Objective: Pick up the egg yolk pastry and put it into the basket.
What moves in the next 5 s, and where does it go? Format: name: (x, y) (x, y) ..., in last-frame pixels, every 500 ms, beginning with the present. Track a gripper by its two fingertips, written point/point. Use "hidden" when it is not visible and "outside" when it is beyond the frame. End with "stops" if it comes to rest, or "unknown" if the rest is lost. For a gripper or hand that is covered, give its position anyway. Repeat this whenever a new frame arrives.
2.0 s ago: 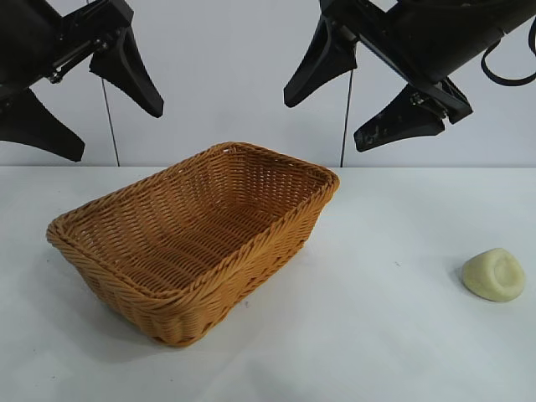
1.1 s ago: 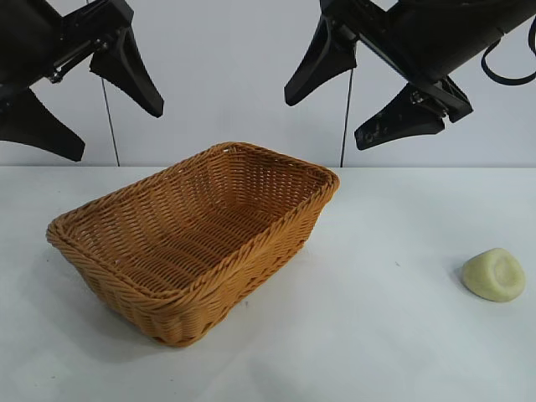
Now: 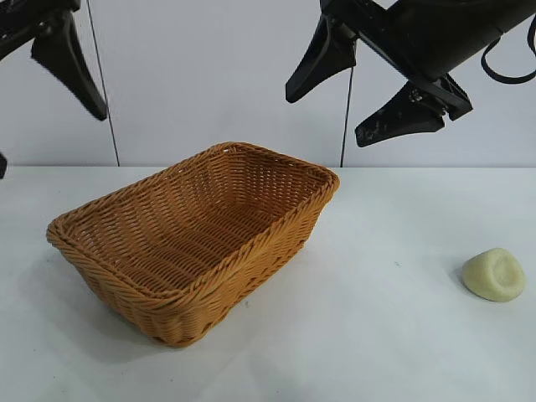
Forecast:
brown wicker basket: (193, 240) (193, 240) (193, 240) (193, 240) (194, 240) (204, 233) (224, 207) (236, 223) (240, 245) stops
robot's left gripper: (20, 163)/(89, 127) outside/(46, 143) (8, 228)/(82, 186) (51, 299)/(113, 257) (82, 315)/(138, 273) (102, 303)/(114, 294) (98, 221)/(110, 216) (122, 220)/(134, 218) (129, 249)/(140, 247) (105, 253)/(153, 245) (89, 138)/(140, 132)

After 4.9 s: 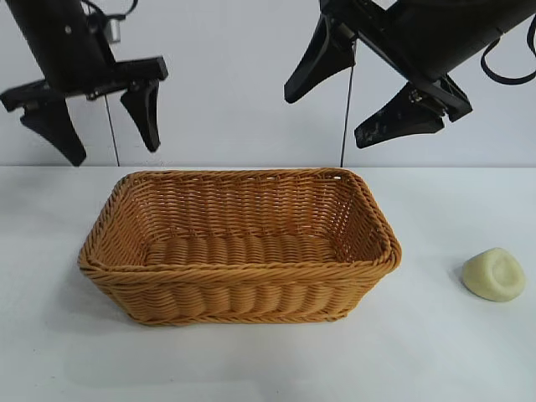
robot's left gripper: (97, 168)/(148, 160) (19, 122)/(72, 121) outside outside outside stops
robot's right gripper: (313, 117)/(356, 140) (313, 117)/(356, 140) (313, 117)/(356, 140) (313, 117)/(356, 140) (313, 117)/(356, 140) (313, 117)/(356, 140) (314, 119)/(357, 141) (431, 159)/(481, 171) (501, 199)/outside (485, 282)/(534, 286) (499, 288)/(519, 289)

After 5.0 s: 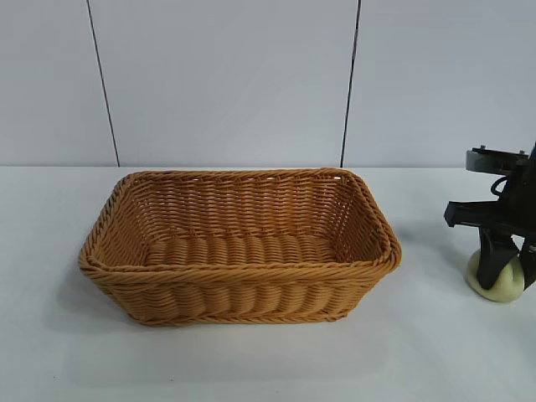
pale yellow egg yolk pastry: (496, 275) (489, 216) (398, 133) (265, 130) (233, 213) (232, 242) (232, 246) stops
robot's right gripper: (499, 288)/(519, 290) (499, 241)/(511, 242) (428, 135)/(436, 136) (283, 131)/(291, 131) (235, 216)/(243, 214) (224, 216)/(269, 205) (312, 137)/(358, 127) (438, 124)/(488, 119) (485, 140)/outside (530, 183)/outside outside

